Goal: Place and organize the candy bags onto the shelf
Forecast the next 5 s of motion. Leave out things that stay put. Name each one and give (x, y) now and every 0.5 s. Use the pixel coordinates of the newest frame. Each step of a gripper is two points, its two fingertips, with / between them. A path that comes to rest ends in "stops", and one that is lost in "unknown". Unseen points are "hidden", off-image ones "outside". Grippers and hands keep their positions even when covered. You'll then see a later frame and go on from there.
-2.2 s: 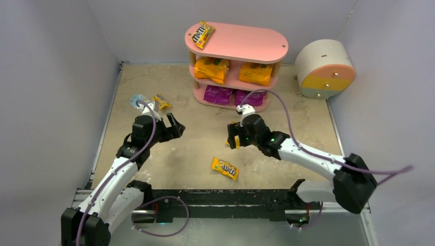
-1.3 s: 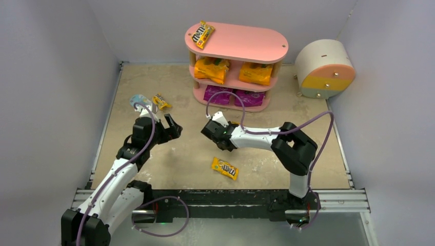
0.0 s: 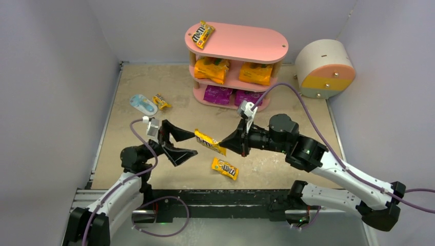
yellow M&M's candy bag: (210, 142) (208, 153) (207, 157) (210, 143) (212, 104) (216, 50) (225, 38) stops
robot's left gripper: (195, 134)/(197, 151) (197, 140)/(195, 163) (199, 152)/(199, 154) (201, 148)/(201, 150) (203, 107)/(204, 108) (204, 49)/(205, 48) (224, 40)/(225, 39) (222, 42)/(223, 41) (219, 41)/(222, 39) (214, 43)/(223, 35) (207, 48)/(223, 38)
robot's right gripper: (220, 142)/(220, 142) (218, 153)/(218, 153) (218, 152)/(218, 152) (232, 132)/(232, 132) (245, 126)/(266, 123) (250, 130)/(270, 129) stops

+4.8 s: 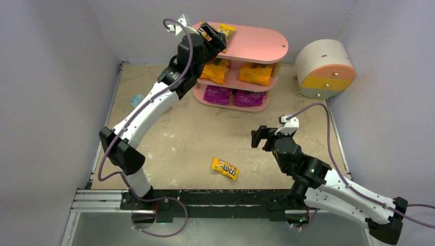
yellow M&M's candy bag: (225, 169) (225, 169) (225, 169) (225, 169) (228, 166) (233, 156) (233, 156) (232, 154) (230, 150) (227, 152) (226, 110)
robot's left gripper: (210, 45)/(224, 35) (197, 72)/(214, 65) (193, 141)/(208, 139) (211, 162)/(220, 160) (220, 162)/(221, 162) (232, 145)/(233, 146) (229, 150)/(229, 151) (227, 147)/(227, 147) (224, 142)/(224, 143) (218, 133)/(222, 149) (167, 114)/(187, 110)
robot's right gripper: (252, 131)/(273, 130) (244, 135)/(264, 131) (234, 147)/(253, 141) (240, 139)/(260, 136) (240, 138)/(260, 136) (231, 151)/(247, 142) (228, 161)/(234, 153) (229, 162)/(233, 157) (229, 160)/(233, 154) (232, 155)/(233, 155) (231, 118)/(233, 118)

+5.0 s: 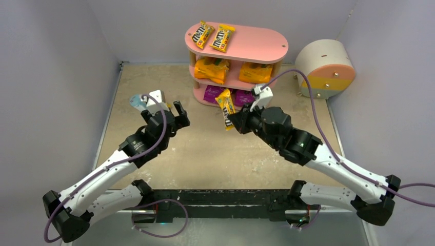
yellow M&M's candy bag: (226, 109) (249, 41) (247, 39) (245, 39) (245, 42) stops
yellow M&M's candy bag: (162, 103) (162, 103) (162, 103) (162, 103) (162, 103) (162, 103) (162, 103) (162, 102) (164, 101) (186, 117) (215, 149)
robot's left gripper: (164, 116)/(185, 111) (153, 122)/(172, 113) (152, 122)/(171, 113) (152, 123)/(170, 114) (152, 123)/(171, 115) (152, 123)/(171, 114) (146, 113)/(162, 102) (153, 109)/(165, 101) (165, 105)/(165, 104) (185, 116)/(186, 116) (210, 157)/(211, 158)
robot's right gripper: (230, 114)/(232, 114) (249, 47)/(251, 47) (245, 40)/(247, 40) (245, 37)/(251, 39) (241, 42)/(250, 46) (242, 44)/(262, 49) (263, 81)/(281, 84) (264, 108)/(280, 109) (261, 114)/(277, 114) (247, 125)/(262, 120) (233, 140)/(242, 135)

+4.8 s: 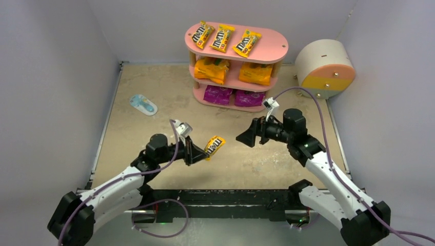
yellow M&M's candy bag: (213, 147) (219, 151) (223, 154) (223, 155) (225, 157) (225, 159) (225, 160) (225, 161) (226, 160) (226, 154) (228, 145)
robot's left gripper: (208, 153)/(208, 153) (216, 159)/(217, 160) (218, 158)/(218, 159) (216, 149)/(220, 164) (219, 151)/(222, 167) (222, 160)/(222, 161) (220, 163)/(220, 164) (220, 163)/(220, 164) (221, 161)/(221, 165) (220, 161)/(221, 167) (221, 160)/(221, 161)
robot's right gripper: (237, 137)/(248, 131) (224, 150)/(231, 147) (223, 152)/(227, 151) (224, 152)/(225, 151) (226, 156)/(227, 155) (228, 156)/(229, 154) (231, 153)/(234, 146) (230, 155)/(231, 150) (230, 153)/(230, 153) (231, 150)/(231, 149) (234, 143)/(234, 143)

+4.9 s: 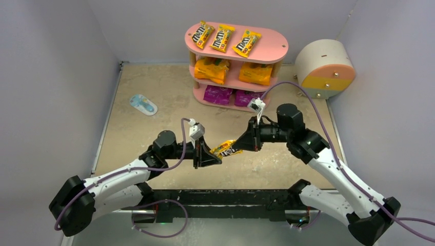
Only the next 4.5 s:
yellow M&M's candy bag: (226, 149) (240, 120) (254, 92) (270, 57) (280, 39) (276, 43) stops
robot's left gripper: (221, 160)/(221, 161) (218, 157)/(218, 162) (211, 148)/(217, 163) (207, 146)/(216, 160) (206, 146)/(216, 160) (205, 146)/(216, 160) (205, 147)/(216, 160) (205, 147)/(216, 160) (201, 144)/(213, 156) (169, 141)/(189, 137)
robot's right gripper: (233, 144)/(234, 143) (236, 140)/(236, 139) (263, 95)/(264, 95) (277, 42)/(278, 43) (283, 43)/(284, 44) (277, 42)/(284, 49) (264, 46)/(274, 54) (254, 54)/(270, 62) (260, 76)/(279, 82) (270, 119)/(288, 127)

